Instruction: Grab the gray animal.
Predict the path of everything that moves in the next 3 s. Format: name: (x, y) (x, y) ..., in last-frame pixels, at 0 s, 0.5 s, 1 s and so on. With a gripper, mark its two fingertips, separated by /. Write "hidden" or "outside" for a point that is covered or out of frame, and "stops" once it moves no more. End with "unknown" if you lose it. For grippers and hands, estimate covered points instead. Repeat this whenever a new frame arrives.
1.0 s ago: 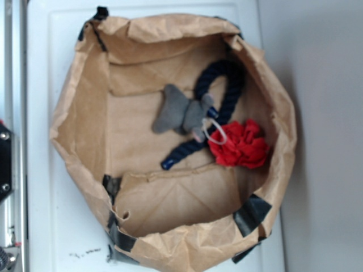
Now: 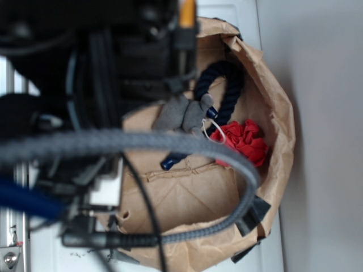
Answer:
gray plush animal: (183, 114) (183, 114) (183, 114) (189, 111) (194, 108) (198, 100) (195, 74)
red crumpled cloth: (239, 144) (239, 144) (239, 144) (245, 145) (250, 146) (254, 141) (244, 139)
dark blue rope: (212, 109) (212, 109) (212, 109) (215, 110) (218, 112) (220, 112) (217, 110)
black robot gripper: (133, 91)/(122, 133) (170, 94)/(158, 129) (194, 97)/(184, 126) (200, 98)/(190, 123) (206, 98)/(197, 121) (213, 93)/(203, 113) (212, 70)/(203, 89)

